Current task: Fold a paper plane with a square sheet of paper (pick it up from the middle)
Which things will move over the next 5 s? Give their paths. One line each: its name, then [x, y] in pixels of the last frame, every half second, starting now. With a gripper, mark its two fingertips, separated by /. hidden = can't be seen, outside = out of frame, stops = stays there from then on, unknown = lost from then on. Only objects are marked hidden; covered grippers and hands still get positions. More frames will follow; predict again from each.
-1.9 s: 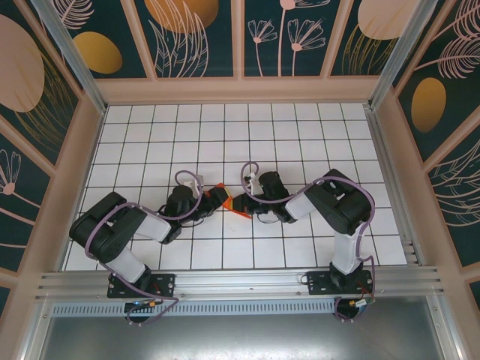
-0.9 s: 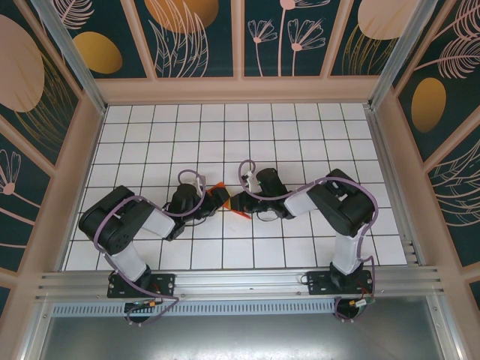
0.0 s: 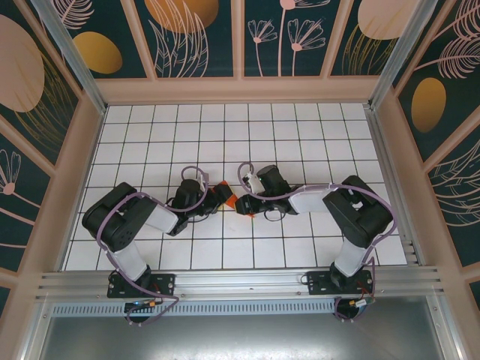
robot's right gripper: [235, 208]/[241, 206] [237, 211]/[241, 207] [239, 209]/[240, 209] [236, 211]/[237, 210] [235, 212]/[236, 212] [235, 214]/[237, 213] [236, 215]/[239, 213] [236, 213]/[241, 211] [237, 215]/[240, 213] stops

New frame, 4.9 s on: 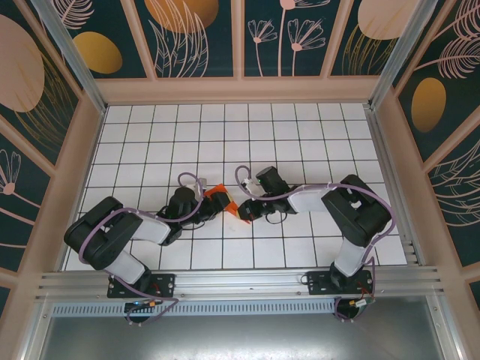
orange folded paper: [225, 201] [225, 200] [225, 197] [225, 194] [225, 193] [223, 195] [221, 198] [219, 201] [217, 203] [214, 206] [214, 207]
robot's left gripper: [226, 204]/[232, 199] [227, 203]/[233, 198] [226, 204]/[232, 199] [226, 204]/[232, 199] [226, 204]/[230, 200] [226, 203]/[230, 199] [222, 201]/[226, 198] [216, 198]/[221, 194] [215, 204]/[220, 200] [215, 206]/[220, 202] [215, 209]/[219, 205]
robot's right gripper: [238, 215]/[238, 215] [237, 216]/[241, 215] [235, 212]/[240, 209] [230, 212]/[237, 205] [231, 210]/[237, 202] [230, 211]/[235, 203] [231, 208]/[232, 207] [228, 208]/[228, 208] [223, 211]/[223, 211] [222, 214]/[222, 214] [222, 216]/[224, 215]

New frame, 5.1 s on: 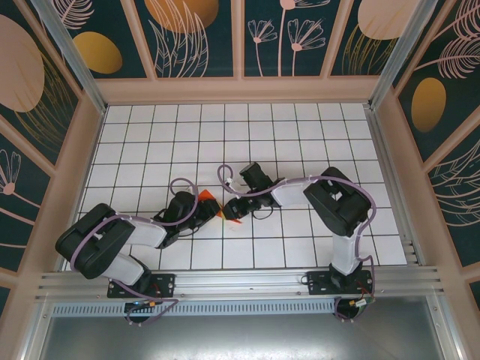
robot's right gripper: [222, 216]/[225, 215] [225, 215]/[229, 212] [229, 218]/[229, 218] [229, 218]/[230, 218] [229, 217]/[229, 217] [228, 218]/[229, 217] [231, 219]/[232, 218] [232, 211]/[236, 210] [227, 216]/[227, 216] [229, 216]/[229, 216] [233, 220]/[233, 220]

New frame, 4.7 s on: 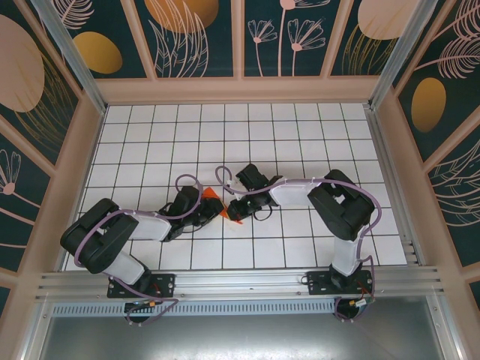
robot's right gripper: [230, 217]/[230, 217] [235, 222]/[236, 222] [235, 221]/[235, 221] [231, 216]/[231, 216] [230, 215]/[231, 215] [232, 216]/[232, 216] [236, 220]/[236, 220] [240, 225]/[240, 224] [233, 216]/[233, 215] [233, 219]/[234, 219] [240, 220]/[240, 220]

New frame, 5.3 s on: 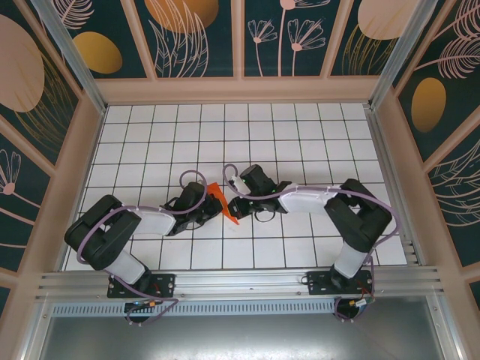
robot's left gripper: [220, 206]/[221, 206] [223, 204]/[225, 202] [221, 205]/[223, 204] [210, 198]/[212, 196] [189, 190]/[192, 188] [205, 184]/[207, 183] [205, 191]/[206, 191] [199, 190]/[200, 190] [182, 184]/[186, 182] [176, 179]/[190, 171] [195, 200]/[217, 189]
robot's right gripper: [230, 211]/[230, 211] [231, 216]/[231, 216] [230, 216]/[231, 216] [231, 216]/[231, 216] [231, 216]/[231, 216] [231, 217]/[231, 216] [231, 217]/[231, 217] [231, 217]/[231, 217] [230, 216]/[230, 216] [232, 188]/[243, 185] [260, 181]/[278, 181]

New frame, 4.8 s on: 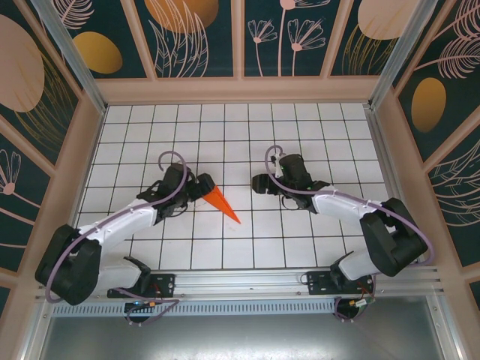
orange folded paper: [217, 200] [217, 200] [217, 200] [216, 202] [218, 200] [232, 200] [245, 200] [248, 200] [250, 197] [259, 198] [257, 196]
robot's left gripper: [189, 193]/[208, 182] [203, 201]/[219, 192] [202, 209]/[214, 200] [202, 213]/[210, 207] [209, 201]/[210, 200] [239, 188]/[239, 188] [238, 198]/[239, 198] [238, 199]/[238, 199] [231, 200]/[239, 196] [202, 195]/[224, 185] [192, 198]/[214, 187]
robot's right gripper: [255, 181]/[272, 180] [263, 183]/[280, 183] [263, 183]/[280, 183] [263, 184]/[280, 184] [267, 181]/[284, 182] [269, 174]/[282, 175] [248, 204]/[258, 203] [246, 206]/[256, 206] [251, 206]/[253, 206] [262, 202]/[264, 202] [261, 200]/[262, 200]

